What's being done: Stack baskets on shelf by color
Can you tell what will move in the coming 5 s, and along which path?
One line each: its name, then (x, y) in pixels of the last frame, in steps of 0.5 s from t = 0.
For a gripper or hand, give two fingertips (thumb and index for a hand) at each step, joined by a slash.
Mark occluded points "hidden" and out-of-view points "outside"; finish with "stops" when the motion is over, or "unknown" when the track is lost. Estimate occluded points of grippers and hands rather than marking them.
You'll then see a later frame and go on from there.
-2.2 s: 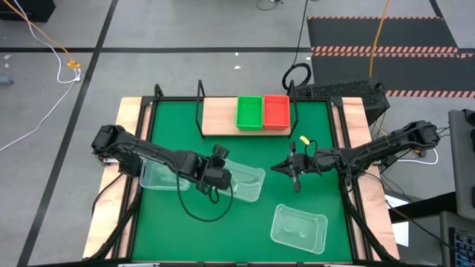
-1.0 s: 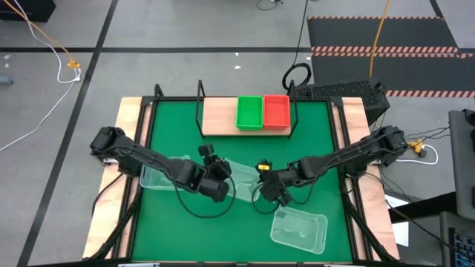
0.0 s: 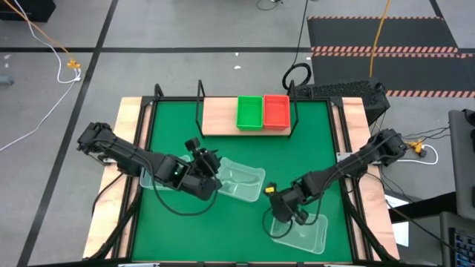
clear plastic basket: (299, 228) (297, 199) (283, 177) (281, 177) (281, 177) (292, 175) (263, 184) (236, 141) (219, 106) (222, 99) (222, 103)
clear plastic basket: (239, 179) (239, 179) (232, 175) (232, 175) (232, 175) (232, 175) (216, 176) stops
robot's left gripper: (218, 150)/(221, 156) (218, 150)/(221, 157) (207, 152)/(211, 158) (201, 139)/(205, 144) (200, 129)/(204, 134) (199, 128)/(204, 133) (198, 133)/(202, 138) (188, 128)/(192, 133) (164, 121)/(170, 124) (167, 122)/(173, 125) (170, 120)/(176, 124)
robot's right gripper: (276, 214)/(271, 210) (284, 170)/(284, 169) (288, 161)/(288, 153) (295, 197)/(293, 189) (296, 201)/(294, 193) (292, 199)/(292, 199) (276, 204)/(276, 204) (241, 171)/(241, 171) (219, 124)/(219, 124) stops

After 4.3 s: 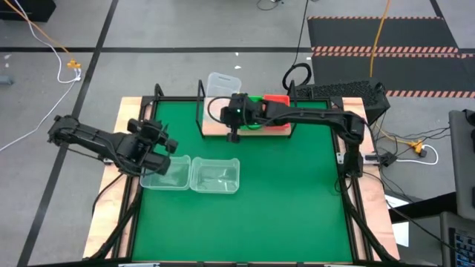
clear plastic basket: (222, 98) (222, 101) (222, 105) (223, 108) stops
robot's left gripper: (162, 121)/(168, 124) (170, 121)/(176, 124) (170, 120)/(176, 124) (170, 120)/(176, 124) (170, 120)/(176, 124) (172, 123)/(178, 127) (187, 136)/(192, 139) (193, 139)/(199, 142) (195, 143)/(200, 146) (195, 143)/(201, 147) (196, 147)/(201, 151)
robot's right gripper: (220, 119)/(220, 119) (219, 126)/(219, 126) (219, 122)/(219, 122) (222, 126)/(222, 125) (217, 123)/(218, 118) (239, 171)/(237, 165) (255, 195)/(252, 190) (253, 190)/(251, 185) (252, 191)/(249, 187) (241, 189)/(237, 185) (240, 182)/(236, 179)

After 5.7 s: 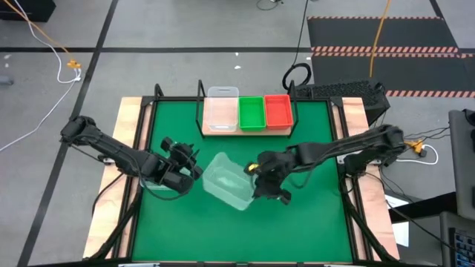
clear plastic basket: (231, 181) (229, 101) (222, 82) (224, 90) (226, 101) (226, 105) (224, 110) stops
robot's left gripper: (195, 146)/(200, 150) (161, 106)/(167, 110) (164, 115)/(169, 119) (158, 109)/(164, 112) (156, 107)/(162, 110) stops
robot's right gripper: (251, 196)/(251, 196) (227, 138)/(227, 138) (213, 110)/(213, 110) (216, 108)/(216, 108) (218, 116)/(218, 116) (218, 121)/(218, 121) (216, 121)/(217, 115) (196, 161)/(193, 155) (190, 175)/(186, 170) (189, 177)/(185, 172) (199, 185)/(199, 185)

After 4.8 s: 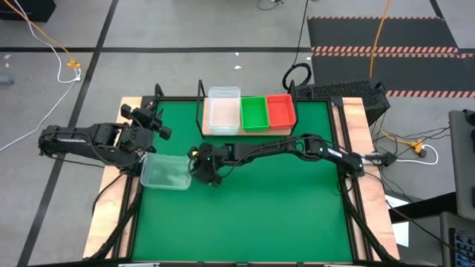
clear plastic basket: (166, 171) (187, 170) (203, 169) (206, 168) (199, 146) (207, 115) (225, 95) (225, 103) (225, 109) stops
robot's right gripper: (192, 178)/(189, 176) (206, 187)/(206, 186) (213, 190)/(211, 186) (225, 187)/(222, 182) (225, 194)/(225, 194) (220, 112)/(220, 112) (226, 118)/(226, 118) (229, 123)/(229, 123) (225, 123)/(226, 118) (223, 154)/(223, 153) (225, 135)/(225, 135)

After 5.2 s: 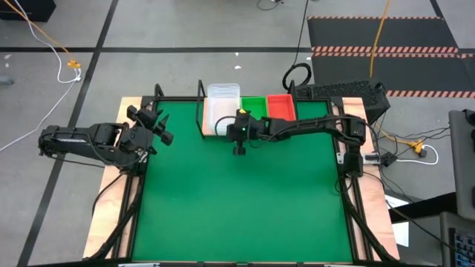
human hand: outside outside outside (442, 12)/(446, 16) (397, 5)/(401, 10) outside (240, 21)/(243, 25) (159, 24)/(163, 28) (74, 47)/(79, 51) (44, 87)/(47, 92) outside
robot's left gripper: (164, 110)/(169, 114) (165, 110)/(170, 115) (173, 116)/(178, 121) (212, 133)/(214, 139) (185, 131)/(187, 137) (179, 135)/(181, 141) (180, 137)/(182, 143) (185, 148)/(185, 148) (186, 151)/(186, 151) stops
robot's right gripper: (226, 132)/(226, 132) (222, 133)/(222, 133) (252, 150)/(252, 150) (287, 162)/(287, 162) (312, 160)/(312, 160) (307, 168)/(307, 168) (300, 159)/(300, 159) (297, 155)/(297, 155) stops

